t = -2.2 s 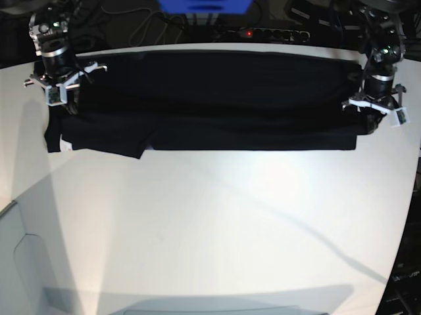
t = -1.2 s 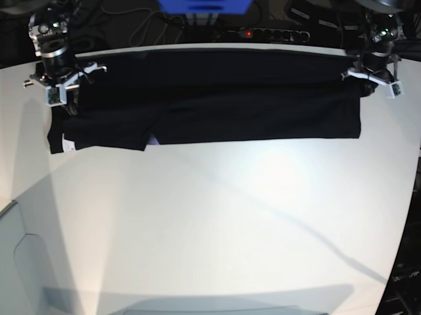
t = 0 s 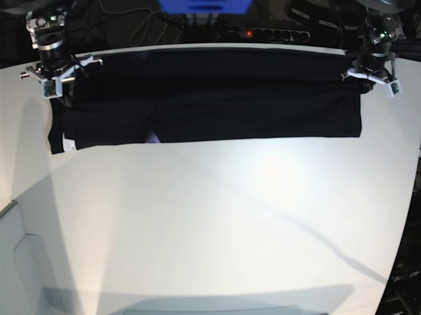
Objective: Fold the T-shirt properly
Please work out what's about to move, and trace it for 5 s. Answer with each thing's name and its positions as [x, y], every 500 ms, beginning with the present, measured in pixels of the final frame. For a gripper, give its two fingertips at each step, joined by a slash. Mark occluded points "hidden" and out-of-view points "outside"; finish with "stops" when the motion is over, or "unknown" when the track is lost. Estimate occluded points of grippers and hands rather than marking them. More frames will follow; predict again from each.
black T-shirt with orange sun print: [201, 95] [201, 94] [201, 94] [201, 94] [201, 94] [201, 94] [213, 98] [214, 102] [195, 103] [175, 103] [174, 102]
robot's left gripper: [364, 92]/[364, 92] [365, 92]/[364, 92] [365, 91]/[364, 91] [378, 92]/[357, 98] [373, 94]/[352, 102] [360, 96]/[348, 100] [367, 104]/[364, 105] [357, 121]/[354, 122] [239, 116]/[235, 115] [195, 114]/[192, 113] [190, 111]/[187, 110]
robot's right gripper: [71, 104]/[69, 104] [75, 91]/[74, 91] [78, 84]/[77, 84] [68, 94]/[50, 96] [95, 97]/[79, 100] [94, 97]/[77, 99] [95, 101]/[78, 103] [101, 105]/[85, 107] stops

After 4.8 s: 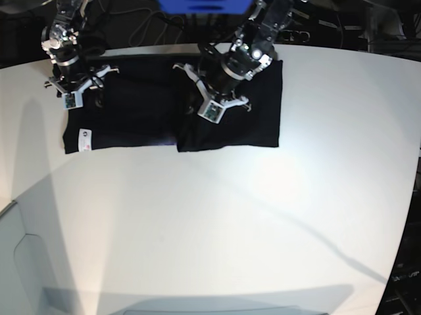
black T-shirt with orange sun print: [174, 102] [174, 102] [174, 102] [174, 102] [174, 102] [174, 102] [175, 104] [177, 104] [189, 106] [210, 107] [228, 107]
robot's left gripper: [191, 112]/[188, 111] [197, 111]/[178, 99] [231, 110]/[211, 99] [222, 104]/[203, 94] [189, 101]/[172, 88] [276, 123]/[255, 116] [328, 114]/[311, 116] [327, 109]/[310, 111] [306, 114]/[290, 116] [284, 122]/[267, 122] [280, 124]/[264, 125]
robot's right gripper: [102, 105]/[86, 108] [102, 105]/[86, 108] [101, 105]/[85, 108] [101, 108]/[85, 111] [93, 115]/[76, 118] [82, 111]/[67, 111] [86, 115]/[74, 115] [88, 118]/[85, 118] [110, 131]/[107, 132] [200, 119]/[197, 121] [258, 103]/[256, 106]

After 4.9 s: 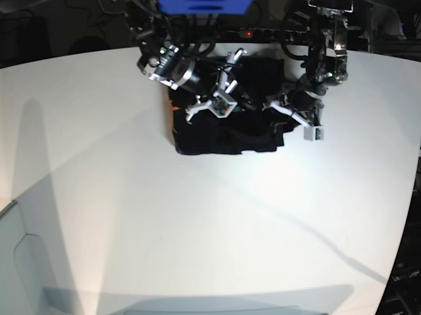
black T-shirt with orange sun print: [228, 107] [232, 108] [238, 108] [252, 106] [251, 104] [251, 104] [251, 104] [251, 104] [251, 104] [256, 103] [291, 99]
robot's left gripper: [281, 124]/[264, 125] [287, 118]/[270, 119] [351, 109]/[335, 113] [370, 107]/[355, 113] [378, 105]/[363, 112] [379, 106]/[364, 112] [381, 93]/[366, 100] [315, 83]/[301, 90] [295, 87]/[280, 92] [291, 90]/[290, 90] [332, 91]/[332, 92]
robot's right gripper: [254, 105]/[252, 107] [267, 112]/[266, 114] [272, 112]/[270, 115] [294, 96]/[287, 109] [266, 117]/[250, 140] [280, 58]/[271, 82] [277, 62]/[269, 88] [224, 129]/[207, 150] [217, 130]/[200, 150] stops

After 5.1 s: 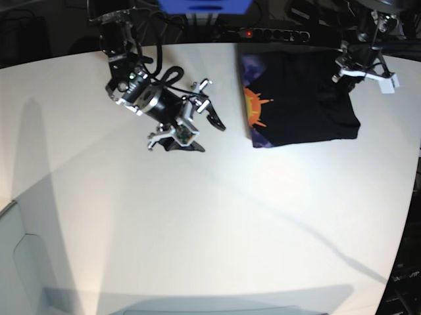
black T-shirt with orange sun print: [299, 98] [310, 99] [309, 99] [309, 98] [306, 101] [303, 103] [266, 111] [209, 127] [184, 135] [177, 135] [176, 135]
robot's left gripper: [342, 90]/[341, 91] [362, 94]/[358, 98] [384, 84]/[373, 98] [364, 88]/[353, 101] [350, 93]/[338, 105] [346, 103]/[333, 113] [312, 129]/[308, 131] [227, 165]/[222, 162] [188, 175]/[184, 171] [187, 192]/[172, 174] [258, 232]/[235, 222]
robot's right gripper: [221, 128]/[203, 147] [221, 125]/[204, 144] [221, 125]/[204, 144] [222, 129]/[205, 147] [222, 129]/[205, 148] [221, 129]/[204, 148] [195, 146]/[176, 162] [119, 161]/[98, 168] [96, 140]/[75, 145] [100, 145]/[78, 150] [120, 139]/[101, 144]

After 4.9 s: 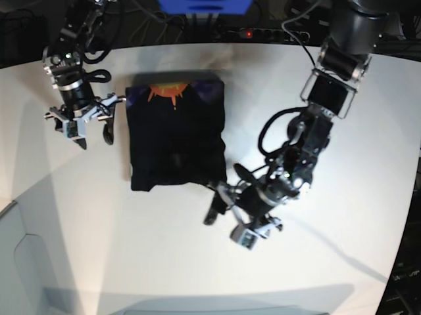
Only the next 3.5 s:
robot's left gripper: [228, 233]/[207, 220] [344, 167]/[323, 168] [346, 145]/[325, 146] [354, 123]/[334, 126] [356, 86]/[339, 89] [336, 41]/[336, 41] outside outside
robot's right gripper: [112, 142]/[89, 147] [126, 123]/[125, 123] [129, 114]/[128, 115] [147, 108]/[146, 108] [140, 108]/[139, 108] [111, 51]/[110, 51] [97, 7]/[96, 8] outside

